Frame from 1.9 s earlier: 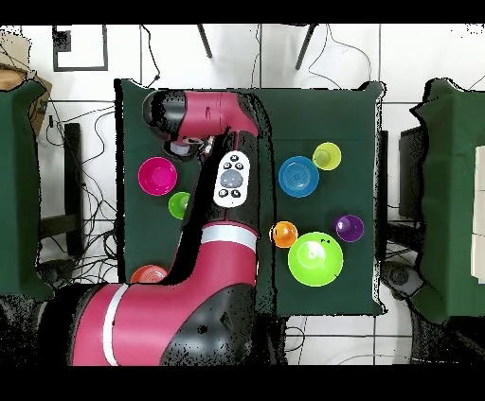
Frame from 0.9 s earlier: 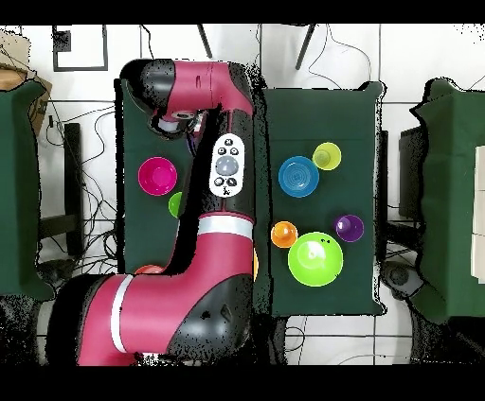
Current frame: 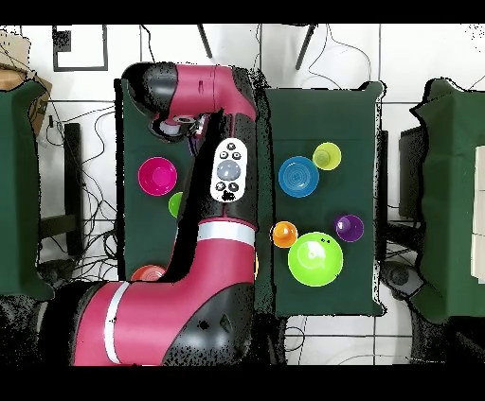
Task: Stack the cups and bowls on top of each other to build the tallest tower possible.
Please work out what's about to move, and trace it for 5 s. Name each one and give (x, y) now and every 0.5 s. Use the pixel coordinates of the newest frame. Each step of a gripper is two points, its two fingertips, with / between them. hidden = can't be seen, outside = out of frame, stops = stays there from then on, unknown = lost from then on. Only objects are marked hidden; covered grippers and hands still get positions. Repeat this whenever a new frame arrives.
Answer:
gripper: (196, 132)/(196, 132) (196, 134)/(196, 134) (198, 140)/(198, 140) (198, 140)/(198, 140) (200, 136)/(200, 136) (202, 138)/(202, 138) (203, 141)/(203, 141) (201, 140)/(205, 141) (196, 139)/(210, 142) (197, 142)/(211, 145) (199, 147)/(213, 151)

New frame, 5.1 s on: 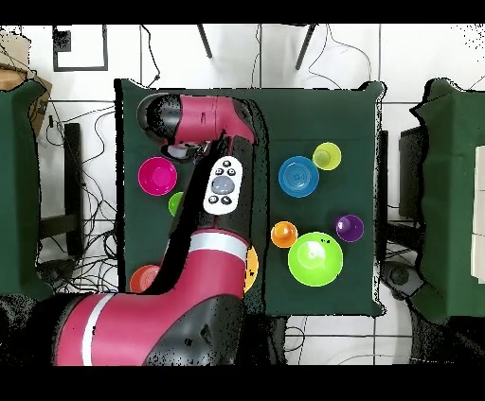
gripper: (199, 147)/(213, 151) (207, 145)/(222, 150) (235, 155)/(250, 163) (254, 163)/(269, 170) (243, 185)/(258, 190) (229, 223)/(244, 229) (232, 227)/(247, 233) (231, 222)/(247, 228) (226, 228)/(241, 232) (219, 233)/(235, 235) (218, 236)/(232, 238)

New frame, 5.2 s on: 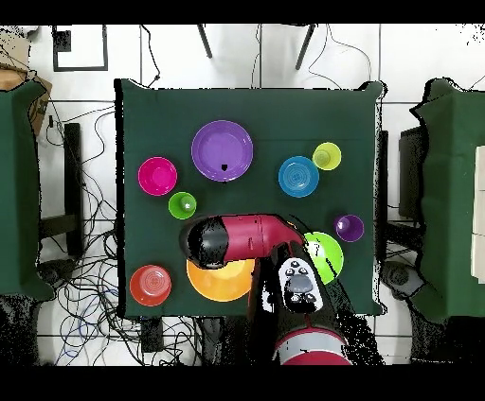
gripper: (217, 236)/(232, 238) (217, 233)/(232, 235) (219, 229)/(235, 231) (215, 226)/(231, 228) (209, 229)/(225, 231) (209, 229)/(225, 231) (209, 230)/(226, 232) (209, 234)/(225, 234) (208, 239)/(223, 240) (217, 243)/(231, 244) (221, 246)/(235, 247)

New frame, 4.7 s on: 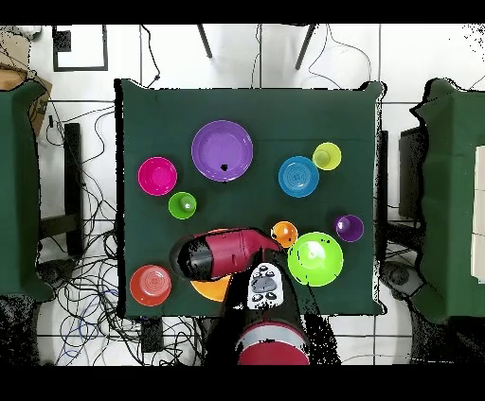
gripper: (218, 244)/(232, 245) (222, 247)/(237, 248) (223, 246)/(238, 247) (222, 248)/(237, 249) (220, 242)/(234, 243) (219, 244)/(233, 245) (221, 246)/(235, 248) (211, 240)/(225, 244) (197, 236)/(211, 240) (193, 232)/(208, 235) (185, 236)/(201, 238)

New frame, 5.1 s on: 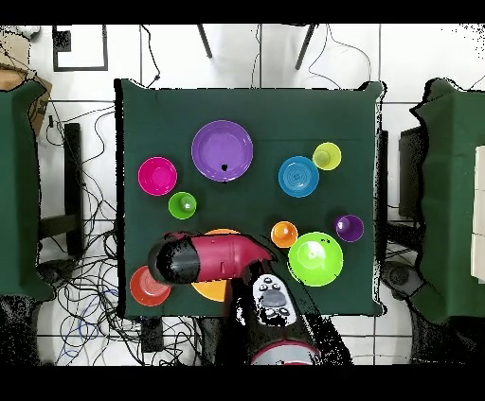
gripper: (184, 238)/(199, 240) (185, 245)/(200, 247) (202, 248)/(216, 250) (209, 253)/(223, 254) (212, 256)/(226, 257) (214, 256)/(228, 257) (213, 254)/(228, 256) (208, 256)/(222, 258) (201, 258)/(216, 259) stops

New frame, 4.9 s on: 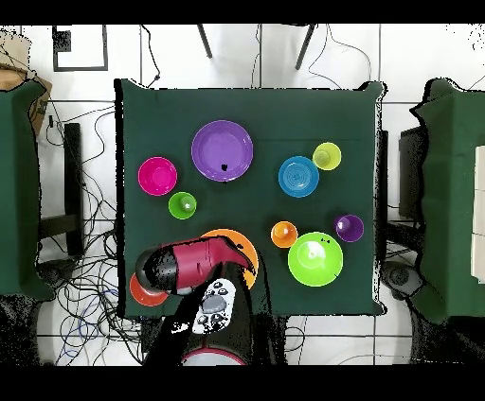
large orange bowl: (223, 265) (223, 265) (223, 265) (223, 265) (224, 265) (227, 265) (229, 265) (230, 265) (234, 265) stops
gripper: (203, 262)/(217, 263) (193, 255)/(208, 257) (183, 245)/(198, 247) (182, 253)/(196, 255) (187, 264)/(200, 265) (194, 266)/(207, 267) (199, 267)/(213, 269) (200, 268)/(213, 269) (207, 266)/(207, 266) stops

